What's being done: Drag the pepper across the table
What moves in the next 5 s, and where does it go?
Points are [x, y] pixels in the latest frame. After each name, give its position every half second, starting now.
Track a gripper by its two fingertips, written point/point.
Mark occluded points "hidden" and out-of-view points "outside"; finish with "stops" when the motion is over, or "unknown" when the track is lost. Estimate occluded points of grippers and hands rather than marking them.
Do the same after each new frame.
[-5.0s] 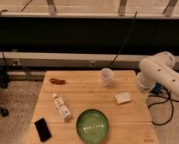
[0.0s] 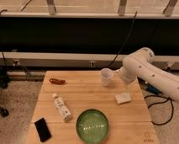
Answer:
robot's right gripper: [127, 91]/[114, 75] [123, 90]/[110, 74] [121, 88]/[107, 74] [119, 87]/[104, 73] [116, 86]/[102, 72] [114, 85]/[99, 72] [112, 84]/[96, 73] [109, 83]/[93, 73] [106, 82]/[90, 73] [103, 82]/[87, 73] [99, 82]/[82, 74]

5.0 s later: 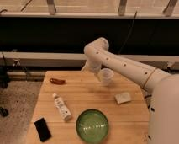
robot's right gripper: [99, 82]/[82, 74] [93, 82]/[77, 75] [89, 83]/[72, 76] [86, 83]/[69, 76] [81, 83]/[64, 77] [76, 83]/[60, 78] [75, 83]/[58, 77] [72, 83]/[56, 78] [70, 83]/[54, 78] [69, 83]/[53, 79] [69, 84]/[53, 80]

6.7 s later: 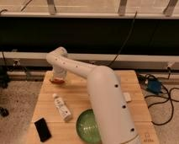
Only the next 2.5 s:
robot's right gripper: [69, 85]/[53, 82] [69, 84]/[55, 78] [69, 84]/[55, 77] [67, 86]/[55, 78] [67, 87]/[55, 79] [66, 86]/[57, 80]

